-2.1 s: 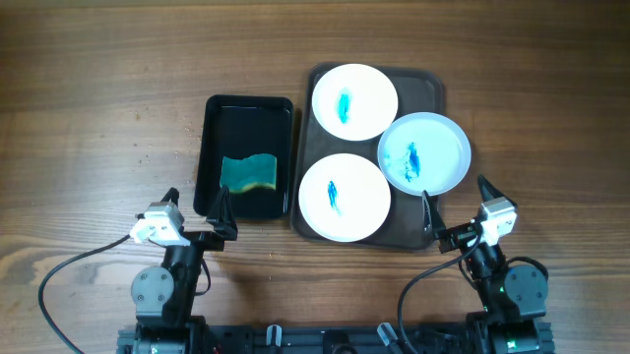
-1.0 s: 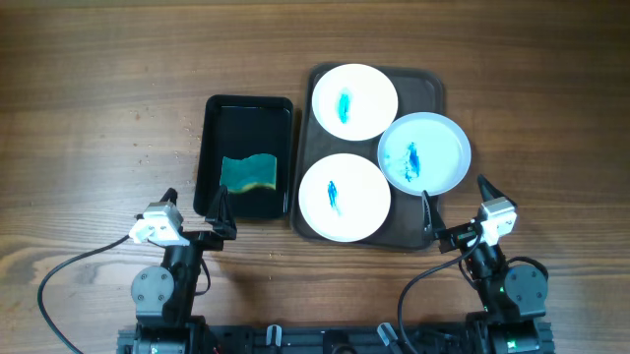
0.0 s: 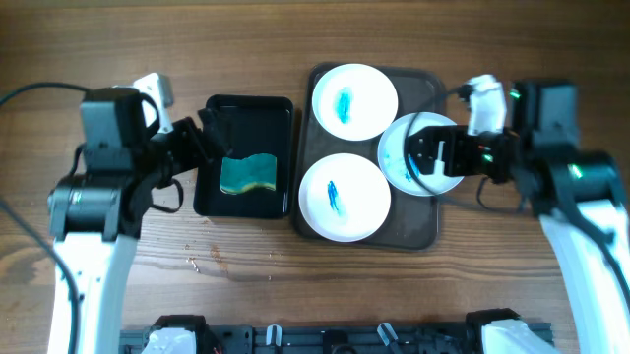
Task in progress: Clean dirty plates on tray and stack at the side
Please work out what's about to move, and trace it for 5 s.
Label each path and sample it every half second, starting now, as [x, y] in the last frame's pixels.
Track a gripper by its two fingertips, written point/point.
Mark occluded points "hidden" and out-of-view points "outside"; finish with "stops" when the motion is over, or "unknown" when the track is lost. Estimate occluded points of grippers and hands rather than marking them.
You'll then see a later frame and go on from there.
green and yellow sponge: [248, 173] [248, 173] [250, 174] [252, 175] [250, 175] [264, 160] [292, 164] [325, 178] [335, 206] [343, 185] [353, 186]
pinkish white plate: [345, 198] [345, 198] [345, 196] [346, 194] [346, 194] [346, 192] [345, 190] [344, 187] [344, 188] [345, 181] [345, 187]
robot's left gripper: [183, 140]/[230, 122] [201, 164]/[248, 147] [229, 165]/[265, 154] [253, 173]/[253, 173] [239, 170]/[263, 164] [244, 156]/[244, 156] [342, 164]/[342, 164] [320, 172]/[320, 172] [341, 200]/[341, 200] [324, 174]/[324, 174] [370, 166]/[370, 166]
robot's right gripper: [404, 144]/[449, 142] [376, 190]/[396, 190] [389, 190]/[389, 190] stops

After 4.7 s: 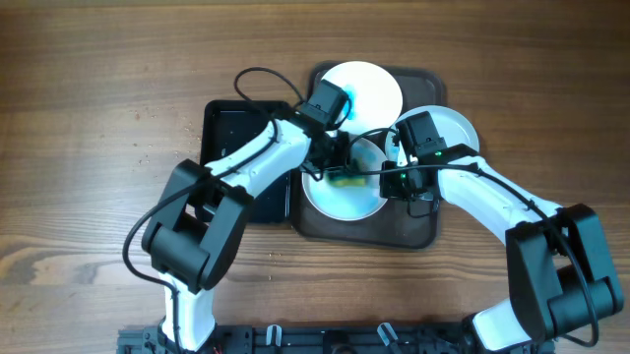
green and yellow sponge: [346, 176] [356, 191] [352, 206] [328, 207] [327, 180] [351, 169] [351, 193] [319, 200] [255, 170] [233, 172] [231, 174]
pinkish white plate: [345, 178] [345, 191] [345, 197] [340, 194] [344, 181] [348, 183] [347, 192] [345, 195] [344, 195] [344, 161] [288, 146]
robot's left gripper: [344, 164]/[344, 164] [364, 173]/[365, 173] [349, 201]/[350, 201] [321, 206]/[321, 206] [323, 166]/[324, 165] [355, 143]/[356, 143] [346, 190]/[346, 190] [329, 210]/[329, 210] [245, 157]/[245, 157] [190, 157]/[233, 137] [156, 154]/[197, 125]
robot's right gripper: [388, 188]/[389, 188] [389, 189]/[389, 190] [387, 192]/[388, 192] [384, 193]/[384, 193] [388, 190]/[388, 190] [390, 188]/[390, 188] [389, 191]/[390, 191] [389, 191]/[389, 191] [387, 192]/[388, 192] [392, 165]/[392, 165] [321, 120]/[321, 120]

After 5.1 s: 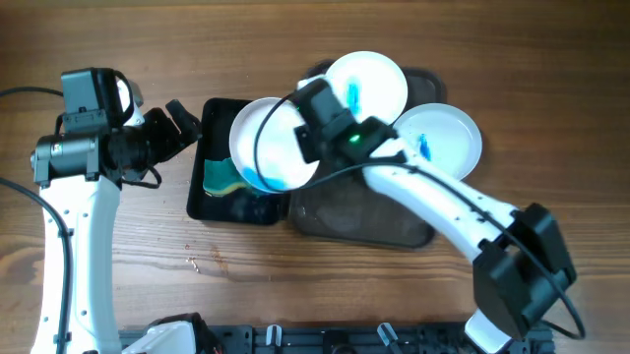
pinkish white plate: [275, 145] [259, 106] [263, 99] [263, 97] [285, 93] [389, 78] [475, 101] [509, 148] stops
pale blue plate: [435, 145] [435, 145] [435, 145] [435, 145] [435, 145] [435, 145] [429, 146] [419, 149] [421, 142] [376, 171] [359, 188]
robot's left gripper: [156, 154]/[197, 125] [156, 154]/[197, 125] [156, 154]/[198, 125] [156, 154]/[198, 125] [157, 154]/[198, 125] [157, 154]/[198, 125] [157, 154]/[198, 125] [157, 154]/[198, 125] [157, 154]/[198, 125] [157, 154]/[198, 125] [180, 153]/[220, 126]
robot's right gripper: [315, 127]/[315, 127] [298, 95]/[299, 95] [291, 80]/[291, 80] [284, 85]/[284, 85] [283, 67]/[284, 67] [346, 83]/[346, 83] [588, 148]/[588, 148] [525, 158]/[538, 171] [462, 148]/[469, 150] [435, 166]/[435, 166] [396, 179]/[407, 180]

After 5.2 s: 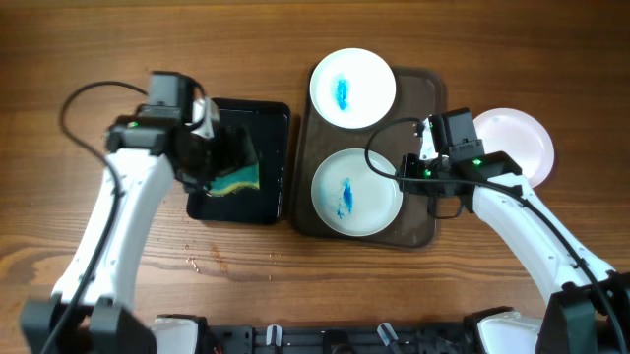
green and yellow sponge: [232, 176] [235, 177] [238, 178] [240, 175] [239, 155] [277, 149] [321, 164] [338, 187] [374, 206] [335, 205] [355, 180]
pale blue plate: [356, 192] [356, 192] [356, 192] [356, 192] [356, 192] [358, 191] [355, 189] [350, 187] [356, 189] [349, 185] [359, 174]
robot's left gripper: [215, 172]/[256, 154] [225, 179]/[232, 176] [235, 170]/[236, 170] [235, 174]/[235, 174] [227, 142]/[227, 142] [268, 141]/[269, 141] [364, 186]/[364, 186] [321, 177]/[321, 177] [378, 205]/[379, 205] [317, 198]/[317, 198] [383, 191]/[383, 191]
robot's right gripper: [397, 175]/[409, 177] [398, 180]/[410, 182] [398, 180]/[410, 182] [404, 181]/[414, 183] [412, 182]/[413, 182] [402, 188]/[405, 189] [400, 188]/[401, 188] [392, 189]/[392, 189] [400, 190]/[400, 190] [389, 192]/[389, 192] [404, 187]/[404, 187]

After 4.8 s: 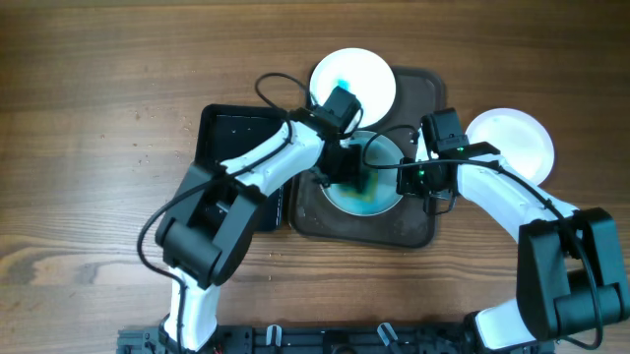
green and yellow sponge: [361, 183] [343, 173] [341, 190] [260, 171] [235, 178] [233, 185] stops
pale blue plate: [361, 173] [355, 176] [353, 187] [353, 189] [353, 152] [300, 127] [250, 114] [260, 116] [259, 116] [259, 116] [263, 130]
robot's left gripper: [358, 178]/[358, 178] [354, 172]/[354, 172] [330, 183]/[330, 183] [239, 147]/[239, 147] [196, 164]/[239, 142] [125, 171]/[165, 133] stops
robot's right gripper: [404, 186]/[404, 186] [400, 188]/[401, 188] [396, 192]/[396, 192] [397, 192]/[397, 192] [412, 166]/[412, 166] [324, 125]/[325, 125] [283, 93]/[283, 93] [273, 97]/[274, 96] [273, 96]/[273, 95] [273, 96]/[273, 95] [264, 101]/[264, 101]

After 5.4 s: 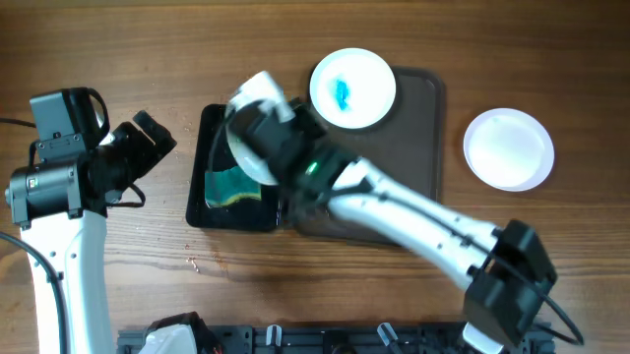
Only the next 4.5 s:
green and yellow sponge: [233, 185] [233, 185] [233, 185] [233, 185] [233, 185] [233, 185] [233, 185] [233, 185] [235, 186] [234, 172]
pale blue plate: [266, 141] [396, 145] [503, 148] [510, 148] stops
white plate: [352, 88] [352, 88] [352, 88] [352, 88] [351, 97] [358, 121] [358, 173] [353, 192] stops
robot's left gripper: [126, 172]/[166, 134] [126, 172]/[166, 134] [126, 172]/[166, 134] [126, 172]/[166, 134] [126, 172]/[166, 134] [126, 172]/[166, 134] [126, 171]/[166, 133] [186, 178]/[221, 155] [236, 187]/[236, 187] [228, 160]/[228, 160]
robot's right gripper: [290, 105]/[290, 104] [525, 105]/[526, 106] [534, 144]/[547, 162] [377, 75]/[403, 70] [381, 89]/[393, 88] [391, 113]/[391, 113] [413, 173]/[413, 173] [394, 154]/[405, 154] [397, 162]/[409, 162] [390, 184]/[412, 183]

